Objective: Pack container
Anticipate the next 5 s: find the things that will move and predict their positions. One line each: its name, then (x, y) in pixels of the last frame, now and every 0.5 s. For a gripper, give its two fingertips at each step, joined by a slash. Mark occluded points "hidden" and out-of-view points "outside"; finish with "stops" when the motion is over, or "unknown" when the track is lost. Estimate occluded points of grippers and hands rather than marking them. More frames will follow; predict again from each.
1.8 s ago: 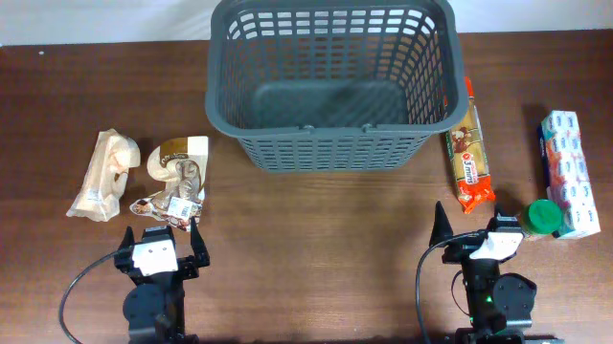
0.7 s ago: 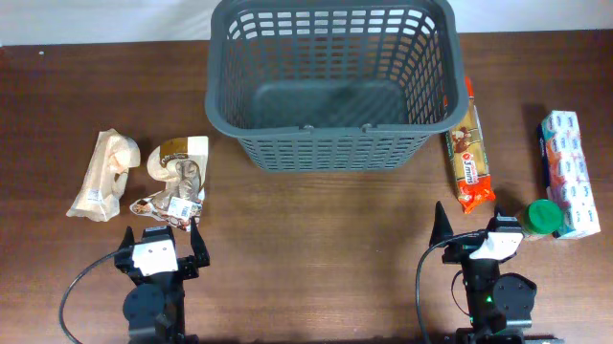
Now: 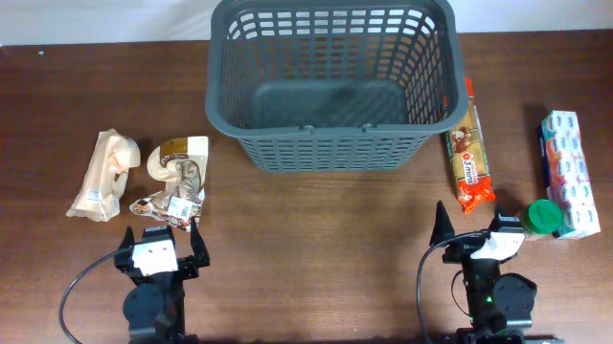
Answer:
robot's right gripper: (442, 204)/(492, 206) (502, 165)/(560, 183) (603, 59)/outside (566, 86)/(611, 117) (546, 99)/(602, 104) (456, 128)/(497, 122) (473, 130)/(514, 128) (463, 150)/(501, 149) (452, 156)/(487, 156) (444, 159)/(479, 158) (450, 162)/(487, 159)

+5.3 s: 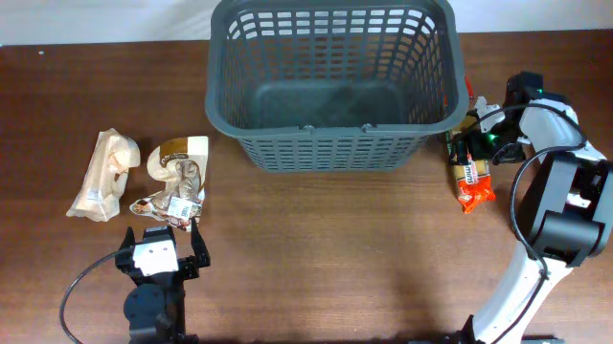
orange spaghetti packet: (467, 146) (467, 146) (467, 146) (478, 145) (499, 145) (548, 80) (541, 33) (475, 38) (392, 61) (339, 87) (334, 114)
robot's right gripper: (453, 162)/(492, 160) (444, 161)/(483, 156) (450, 159)/(472, 157) (462, 156)/(465, 156) (496, 159)/(499, 160) (532, 91)/(536, 92) outside (387, 45)/(390, 40) (364, 73)/(365, 69) (350, 109)/(351, 106) (341, 123)/(352, 85)

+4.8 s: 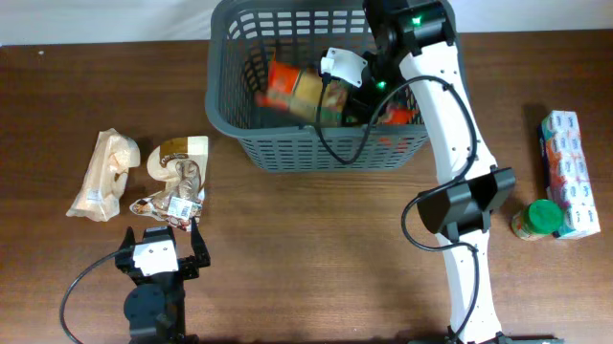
orange spaghetti packet: (335, 103) (331, 129) stops
colourful tissue multipack: (569, 174) (569, 174) (569, 174) (569, 174) (569, 174) (568, 174) (571, 167) (593, 136) (598, 71) (506, 29) (381, 36)
robot's right gripper: (343, 126)/(353, 90) (361, 86)/(391, 47) (560, 71)/outside outside (552, 161)/(599, 174) (542, 168)/(588, 178) (552, 180)/(562, 183) (569, 169)/(573, 170) outside outside (369, 43)/(372, 37)

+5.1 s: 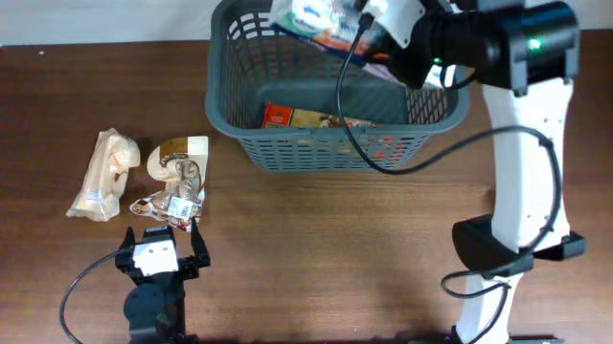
colourful tissue multipack: (359, 40) (352, 84) (347, 93) (335, 115) (323, 137) (321, 141) stops
robot's right gripper: (368, 53)/(371, 48) (356, 97)/(358, 93) (346, 112)/(358, 87) (343, 112)/(366, 76) (440, 26)/(500, 17) (561, 54)/outside (560, 80)/(607, 116) (575, 121)/(611, 162) (597, 140)/outside outside (608, 148)/outside

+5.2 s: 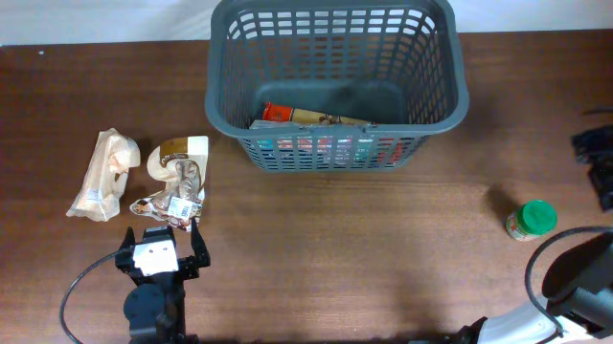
green-lidded jar: (531, 220) (531, 220) (531, 220) (531, 220) (531, 224) (532, 223) (581, 141) hidden hidden hidden (395, 88)
robot's right gripper: (579, 165)/(601, 211) (537, 200)/(558, 242) (529, 206)/(548, 247) (525, 210)/(543, 250) (530, 219)/(538, 237) (532, 216)/(541, 234) (581, 122)/(596, 142) (485, 36)/(514, 41) (428, 28)/(459, 24) (414, 46)/(440, 43) (391, 80)/(414, 76)

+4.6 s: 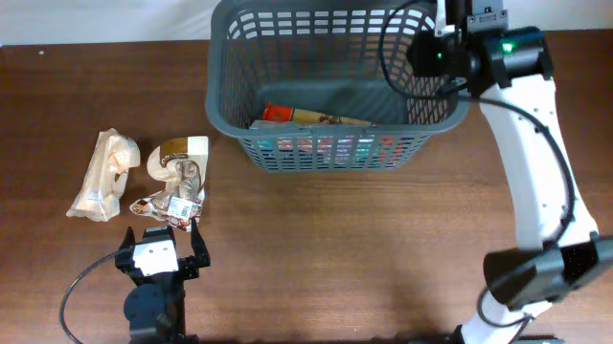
green-lidded jar: hidden (395, 88) (387, 99) stops
robot's left gripper: (138, 229)/(192, 219) (138, 229)/(192, 219) (138, 229)/(192, 219) (138, 229)/(192, 219) (138, 229)/(192, 219) (138, 229)/(192, 219) (138, 229)/(192, 219) (136, 224)/(190, 215) (105, 188)/(167, 178) (134, 168)/(189, 172) (146, 176)/(192, 180)
robot's right gripper: (418, 58)/(442, 56) (385, 82)/(407, 77) (376, 95)/(397, 90) (364, 106)/(402, 96) (364, 100)/(408, 90) (541, 23)/(610, 48) outside stops

